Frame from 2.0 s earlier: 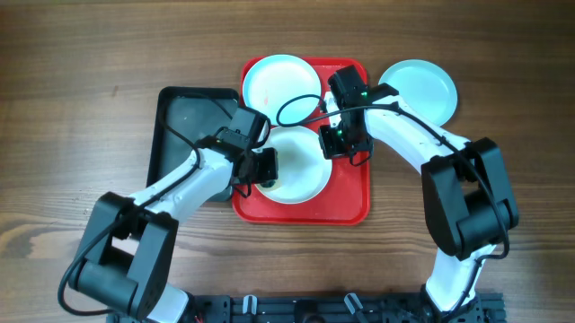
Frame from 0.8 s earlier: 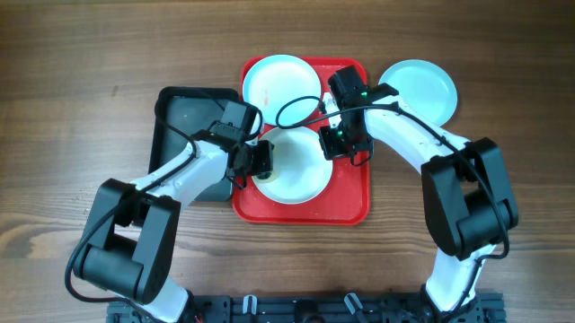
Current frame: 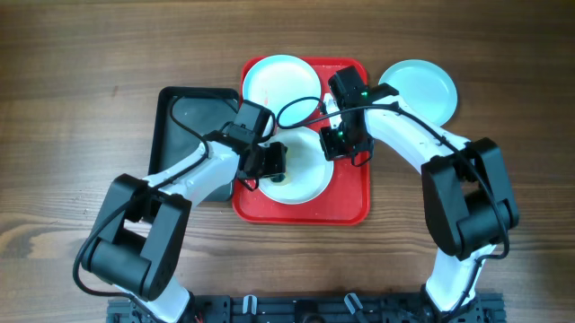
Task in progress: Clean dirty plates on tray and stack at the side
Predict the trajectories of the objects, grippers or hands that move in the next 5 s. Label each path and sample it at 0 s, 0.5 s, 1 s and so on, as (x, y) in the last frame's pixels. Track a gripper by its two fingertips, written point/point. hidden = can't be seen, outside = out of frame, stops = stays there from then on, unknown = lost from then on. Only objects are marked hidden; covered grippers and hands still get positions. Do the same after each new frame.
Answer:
yellow-green sponge: (279, 169) (286, 149) (273, 152) (271, 156) (284, 166) (291, 146) (288, 137) (280, 145) (283, 143) (285, 141) (287, 139)
robot's left gripper: (283, 168)/(283, 167) (289, 148)/(289, 148) (276, 148)/(276, 148) (272, 154)/(272, 154) (285, 164)/(287, 165) (306, 152)/(306, 152) (290, 136)/(290, 136) (283, 140)/(283, 140) (277, 138)/(277, 138) (279, 120)/(280, 120) (287, 128)/(287, 128)

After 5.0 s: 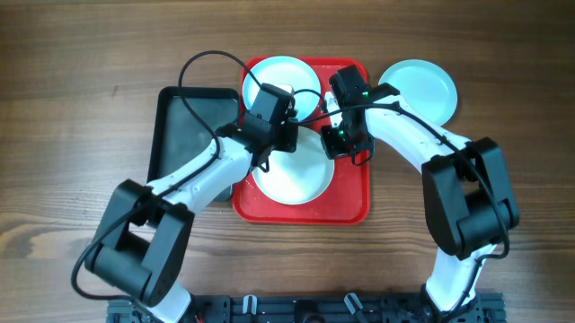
white plate: (293, 165) (294, 165) (296, 170) (298, 175) (297, 175) (297, 175) (285, 163) (255, 132) (226, 105) (202, 93) (184, 83)
yellow-green sponge: (287, 139) (287, 141) (288, 138) (290, 135) (245, 143) (216, 143) (193, 139) (186, 128) (180, 122) (183, 134) (186, 144)
robot's left gripper: (287, 128)/(287, 128) (282, 128)/(283, 128) (278, 142)/(278, 142) (293, 130)/(294, 130) (241, 143)/(242, 143) (205, 136)/(205, 136) (199, 149)/(199, 149) (197, 120)/(197, 120) (178, 120)/(178, 120) (184, 132)/(184, 132) (187, 140)/(187, 140)
robot's right gripper: (329, 154)/(332, 153) (329, 154)/(332, 154) (329, 155)/(332, 154) (327, 155)/(333, 153) (327, 165)/(344, 162) (332, 172)/(346, 171) (336, 180)/(336, 180) (332, 144)/(332, 144) (262, 94)/(262, 94) (242, 55)/(242, 55) (206, 57)/(206, 57)

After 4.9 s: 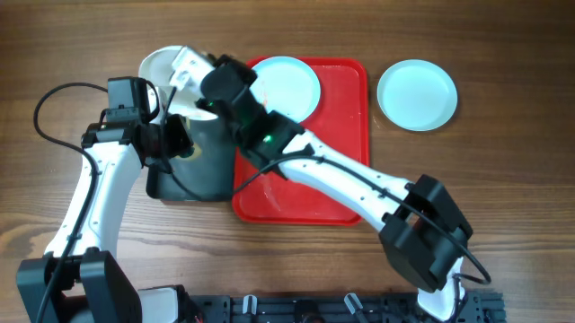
white plate: (182, 83) (190, 87) (198, 91) (251, 82) (316, 70) (381, 58) (429, 74) (418, 92) stops
robot's right gripper: (209, 56)/(209, 56) (209, 56)/(209, 55) (227, 64)/(227, 64) (235, 75)/(235, 75) (301, 72)/(302, 72) (433, 64)/(434, 64) (472, 87)/(472, 87) (456, 105)/(456, 106) (440, 106)/(459, 118) (372, 84)/(389, 89) (313, 81)/(328, 79)

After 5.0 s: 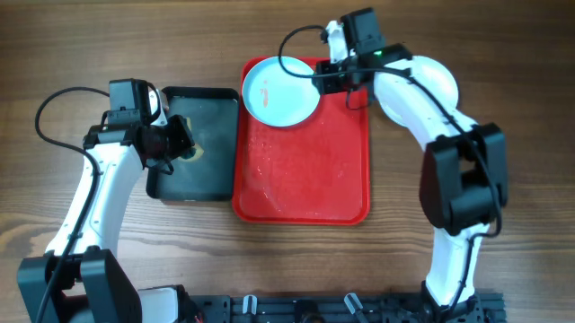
light blue plate: (281, 91) (284, 101) (304, 139) (303, 142) (303, 142) (301, 142) (299, 142) (296, 144) stops
yellow-green sponge: (189, 143) (189, 143) (195, 139) (248, 124) (263, 126) (266, 127) (268, 127) (267, 129) (265, 132) stops
robot's left gripper: (188, 141)/(188, 141) (188, 141)/(188, 141) (195, 137)/(195, 137) (252, 120)/(252, 120) (263, 124)/(263, 124) (265, 127)/(265, 127) (268, 126)/(268, 126) (264, 126)/(264, 126) (265, 136)/(265, 136) stops
robot's right gripper: (313, 81)/(328, 79) (317, 89)/(318, 89) (341, 132)/(343, 132) (334, 135)/(345, 135) (341, 140)/(349, 140) (340, 141)/(343, 141) (340, 141)/(341, 141) (334, 141)/(334, 141) stops

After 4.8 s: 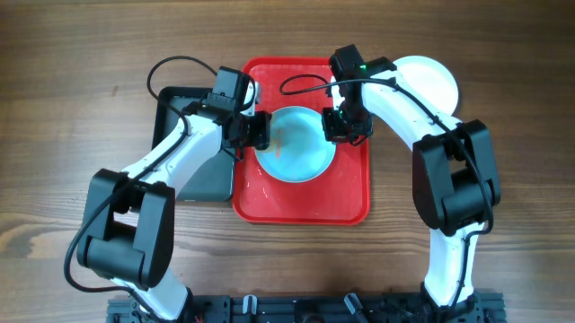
yellow-green sponge: (264, 135) (265, 136) (266, 138) (271, 143) (290, 150) (281, 143) (272, 136) (275, 135) (300, 144) (299, 125) (289, 114)
robot's left gripper: (267, 133)/(267, 133) (267, 135)/(268, 135) (268, 136)/(268, 136) (275, 144)/(276, 144) (295, 151)/(296, 150) (296, 130)/(296, 130) (274, 130)/(274, 130) (279, 134)/(279, 134) (307, 147)/(307, 147) (308, 130)/(308, 130) (285, 111)/(285, 111)

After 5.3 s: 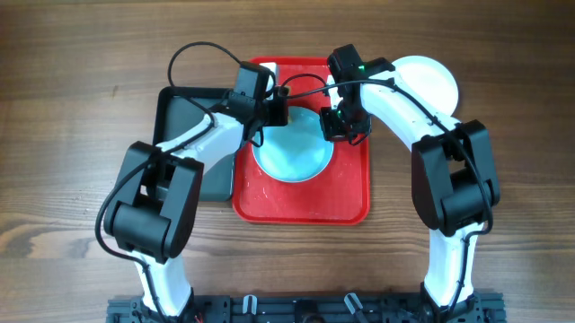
light blue plate: (293, 144) (293, 146) (292, 147) (292, 146) (292, 146) (292, 146) (292, 146) (292, 146) (289, 142) (288, 113) (292, 106)
yellow-green sponge: (282, 109) (287, 119) (235, 130) (207, 139) (207, 141) stops
robot's left gripper: (283, 106)/(283, 106) (289, 131)/(289, 131) (226, 132)/(226, 132) (208, 137)/(208, 137) (187, 138)/(226, 133) stops
robot's right gripper: (332, 139)/(332, 139) (331, 138)/(331, 138) (331, 138)/(331, 138) (330, 136)/(331, 136) (327, 136)/(333, 135) (325, 142)/(336, 141) (310, 139)/(345, 137) (325, 140)/(331, 140) (327, 134)/(327, 134) (331, 106)/(332, 106) (338, 97)/(338, 97)

